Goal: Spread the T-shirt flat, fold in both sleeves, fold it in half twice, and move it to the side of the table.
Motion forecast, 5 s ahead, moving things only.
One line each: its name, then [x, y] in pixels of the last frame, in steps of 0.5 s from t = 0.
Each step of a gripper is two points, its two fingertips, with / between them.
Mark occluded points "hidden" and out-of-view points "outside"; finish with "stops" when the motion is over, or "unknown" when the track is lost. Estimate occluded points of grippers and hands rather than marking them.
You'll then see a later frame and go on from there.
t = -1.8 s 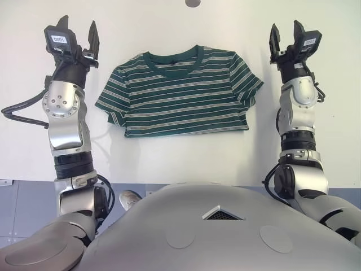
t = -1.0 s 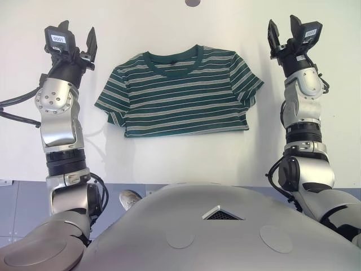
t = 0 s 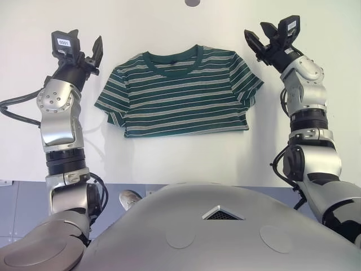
green striped T-shirt: [180, 93] [180, 93] [180, 93] [179, 65] [176, 32] [184, 36] [191, 51] [191, 54] [187, 65] [180, 88] [183, 98]
left gripper: [77, 29]/[101, 36] [99, 49]/[117, 57] [115, 63]/[122, 68] [97, 27]/[101, 28] outside outside [130, 0]/[134, 0] [133, 18]/[142, 32] [142, 77]/[150, 80] [148, 136]/[146, 97] [116, 99]/[128, 80]
right gripper: [261, 23]/[245, 30] [242, 44]/[234, 50] [231, 52]/[228, 56] [257, 21]/[255, 22] outside outside [245, 0]/[243, 0] [237, 16]/[231, 26] [227, 68]/[222, 88] [221, 113]/[222, 133] [218, 103]/[220, 124]

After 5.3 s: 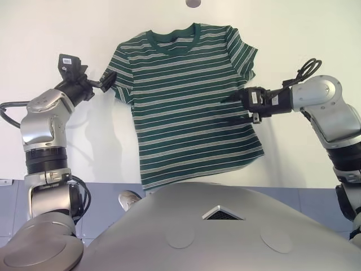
left gripper: [87, 66]/[117, 72] [98, 78]/[113, 80] [113, 73]/[116, 74] [140, 54]/[143, 55] [145, 41]/[152, 43] [116, 33]/[134, 37] [119, 42]/[139, 50] [125, 71]/[143, 75] [132, 177]/[140, 151] [142, 178]/[147, 163] [153, 179]/[153, 174]
right gripper: [220, 102]/[222, 123] [217, 100]/[217, 118] [216, 90]/[213, 108] [232, 50]/[220, 63] [264, 47]/[253, 49] [247, 47]/[245, 49] [218, 37]/[214, 42] [208, 69]/[199, 76] [271, 156]/[262, 135] [264, 152]/[259, 140] [257, 149]/[255, 146]

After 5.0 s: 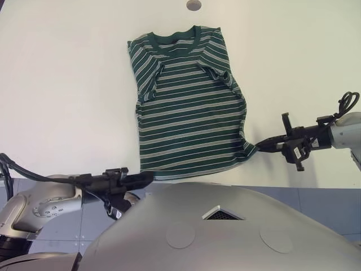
green striped T-shirt: [189, 106] [187, 69] [179, 58] [179, 58] [216, 70] [223, 73] [222, 73] [221, 76] [206, 113] [194, 104] [192, 98]
left gripper: [153, 179]/[153, 174] [124, 42]/[125, 45] [113, 23]/[117, 26] [58, 0]/[83, 0] [110, 8]/[130, 24] [163, 104]/[173, 95] [184, 121]/[191, 106] [187, 116]/[189, 110] [163, 150]/[163, 147] [152, 104]/[153, 105] [162, 92]/[165, 101]
right gripper: [257, 149]/[255, 146] [267, 40]/[266, 43] [238, 0]/[236, 0] [161, 59]/[159, 75] [234, 52]/[230, 70] [260, 105]/[255, 98] [257, 117]/[254, 111] [252, 120]/[250, 117] [258, 124]/[256, 126] [239, 80]/[238, 83] [239, 62]/[234, 69]

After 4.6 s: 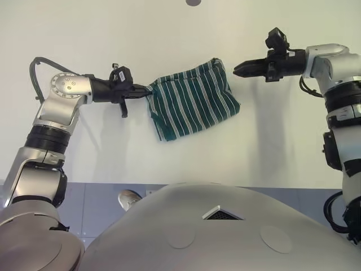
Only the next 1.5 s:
green striped T-shirt: [192, 99] [192, 98] [116, 75] [64, 58]
left gripper: [151, 90]/[152, 93] [165, 92]/[168, 103] [95, 82]/[107, 90] [63, 36]/[80, 39]
right gripper: [234, 69]/[233, 72] [241, 61]/[234, 69] [257, 49]/[246, 56] [288, 26]/[273, 28]

